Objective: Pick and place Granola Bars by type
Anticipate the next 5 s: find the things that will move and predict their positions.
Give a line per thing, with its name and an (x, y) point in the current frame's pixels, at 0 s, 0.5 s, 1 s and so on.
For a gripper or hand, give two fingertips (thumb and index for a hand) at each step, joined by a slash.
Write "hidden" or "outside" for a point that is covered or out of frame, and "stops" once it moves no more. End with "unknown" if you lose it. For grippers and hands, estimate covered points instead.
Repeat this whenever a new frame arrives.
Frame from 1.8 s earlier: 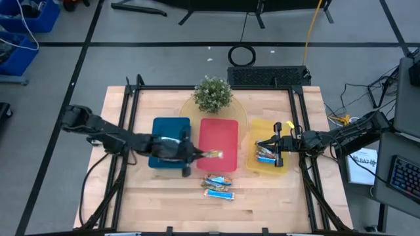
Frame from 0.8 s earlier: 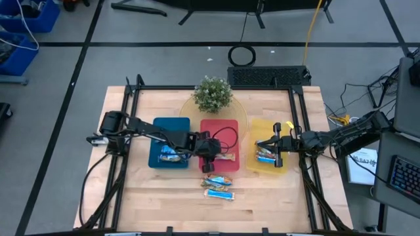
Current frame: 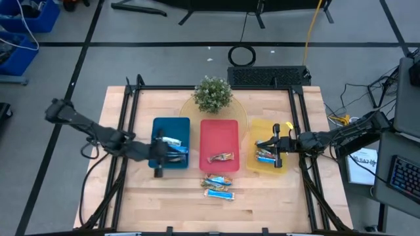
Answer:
blue and silver granola bar: (219, 194) (219, 194) (219, 194) (219, 194) (219, 194) (219, 194) (219, 193) (218, 193) (222, 194) (230, 169) (228, 148)
robot's left gripper: (182, 152)/(182, 156) (179, 150)/(179, 151) (178, 151)/(178, 152) (178, 149)/(178, 150) (178, 146)/(178, 148) (178, 146)/(178, 148) (178, 147)/(178, 148) stops
robot's right gripper: (257, 146)/(257, 146) (256, 147)/(256, 147) (253, 143)/(253, 143) (232, 173)/(231, 171) (220, 200)/(219, 190) (228, 206)/(228, 196) (226, 198)/(227, 190) (226, 196)/(226, 193) (229, 195)/(228, 192) (244, 170)/(244, 168) (234, 147)/(234, 146)

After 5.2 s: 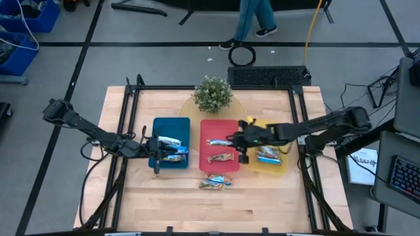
blue and brown granola bar: (212, 186) (212, 186) (212, 186) (212, 186) (212, 186) (212, 186) (212, 186) (212, 187) (209, 190) (188, 166) (200, 140)
person's hand: outside outside outside (171, 31)/(175, 33) (87, 6)/(90, 9) (53, 17)/(54, 21) (39, 47)/(41, 50) (37, 90)/(42, 92) (14, 122)/(17, 125) outside outside
robot's left gripper: (178, 150)/(178, 152) (178, 151)/(178, 152) (177, 154)/(177, 155) (177, 162)/(177, 163) (193, 175)/(193, 176) (207, 185)/(206, 196) (207, 179)/(207, 192) (205, 185)/(205, 192) (202, 191)/(201, 194) (186, 166)/(186, 168) (193, 137)/(193, 139)
robot's right gripper: (227, 144)/(227, 142) (225, 145)/(226, 143) (227, 145)/(227, 138) (250, 146)/(250, 145) (254, 141)/(254, 141) stops

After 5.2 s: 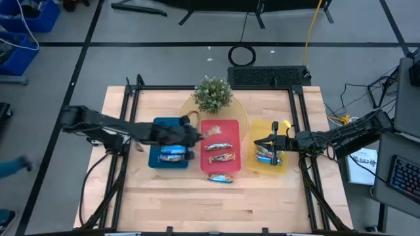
blue and brown granola bar: (210, 132) (222, 144) (220, 150) stops
blue and orange granola bar: (220, 178) (220, 178) (220, 178) (220, 178) (220, 178) (220, 178) (220, 178) (220, 178) (219, 178) (219, 180) (223, 189)
robot's left gripper: (203, 136)/(204, 138) (215, 144)/(215, 145) (216, 139)/(215, 147) (189, 133)/(189, 134) (179, 141)/(179, 141) (178, 141)/(178, 144) (178, 146)/(177, 150) (178, 148)/(177, 151) stops
robot's right gripper: (254, 140)/(254, 140) (254, 141)/(254, 141) (254, 141)/(254, 141) (254, 142)/(254, 142) (249, 145)/(249, 145) (228, 171)/(228, 171) (231, 192)/(229, 186) (232, 189)/(230, 181) (229, 182)/(228, 175) (229, 187)/(228, 179) (236, 200)/(233, 193)

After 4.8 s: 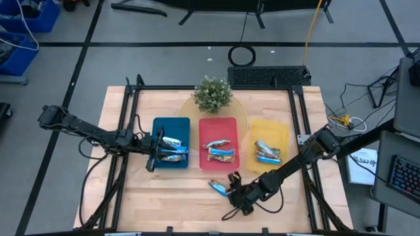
blue and orange granola bar: (219, 188) (228, 190) (228, 190) (230, 191) hidden (229, 177) (221, 149) (216, 152) stops
robot's left gripper: (177, 150)/(176, 154) (177, 151)/(177, 154) (178, 151)/(177, 155) (178, 151)/(177, 155) (178, 151)/(177, 155) (178, 151)/(177, 154) (178, 144)/(178, 147) (178, 144)/(178, 147) (179, 144)/(178, 147) (174, 143)/(174, 147) (173, 138)/(173, 139)
robot's right gripper: (235, 198)/(232, 191) (234, 202)/(232, 194) (228, 198)/(228, 187) (230, 193)/(230, 183) (225, 187)/(225, 185) (230, 174)/(230, 172) (221, 151)/(220, 150) (216, 150)/(216, 148) (216, 153)/(215, 146) (231, 146)/(231, 143) (256, 136)/(256, 136)

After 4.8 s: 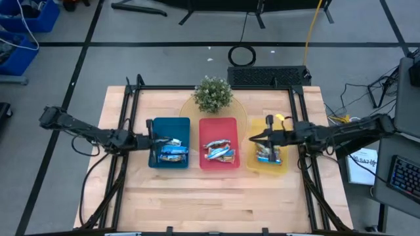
robot's right gripper: (249, 137)/(249, 137) (260, 135)/(260, 135) stops

